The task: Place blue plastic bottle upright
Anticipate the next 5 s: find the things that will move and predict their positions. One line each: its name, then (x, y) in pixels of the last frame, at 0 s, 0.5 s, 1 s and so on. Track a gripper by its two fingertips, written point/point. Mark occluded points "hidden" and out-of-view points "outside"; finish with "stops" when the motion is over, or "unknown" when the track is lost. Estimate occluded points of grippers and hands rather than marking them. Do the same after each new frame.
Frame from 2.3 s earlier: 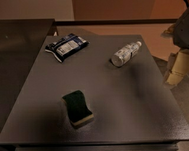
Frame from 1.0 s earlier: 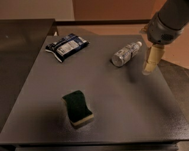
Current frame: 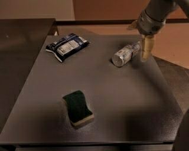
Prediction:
clear plastic bottle with white cap: (126, 54) (126, 54) (126, 54) (126, 54) (125, 53) (124, 50) (122, 48) (119, 47) (115, 45) (115, 45) (113, 45)
robot gripper: (144, 60)/(128, 29) (141, 60)/(123, 31) (138, 61)/(119, 34) (135, 62)/(117, 39) (129, 58)/(120, 47) (127, 55)/(119, 45) (126, 53)/(117, 43) (125, 52)/(115, 42) (121, 51)/(111, 40) (120, 50)/(110, 40) (119, 49)/(106, 40)

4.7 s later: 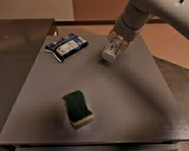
clear plastic bottle with white cap: (115, 45) (112, 44) (108, 43) (103, 41) (99, 37) (95, 35) (94, 34) (94, 31) (97, 27) (100, 28) (102, 29)
robot gripper: (120, 50)/(110, 40) (118, 49)/(104, 40) (114, 47)/(100, 40) (109, 43)/(96, 40) (103, 38)/(91, 38) (98, 34)/(88, 37) (97, 34)/(87, 38) (97, 32)/(87, 36) (99, 28)/(91, 33) (101, 29)/(94, 34) (102, 30)/(96, 35)

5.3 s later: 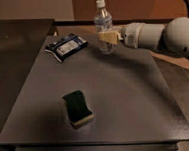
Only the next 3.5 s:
clear plastic bottle with white cap: (104, 29) (105, 32) (105, 35) (104, 38) (103, 40) (103, 41) (103, 42) (104, 44)
robot gripper: (104, 31)/(98, 36) (105, 33)/(100, 39) (105, 36)/(100, 42) (104, 39)/(98, 45) (103, 41)/(98, 47) (103, 42)/(98, 48) (103, 43)/(98, 50) (95, 53)/(107, 40)

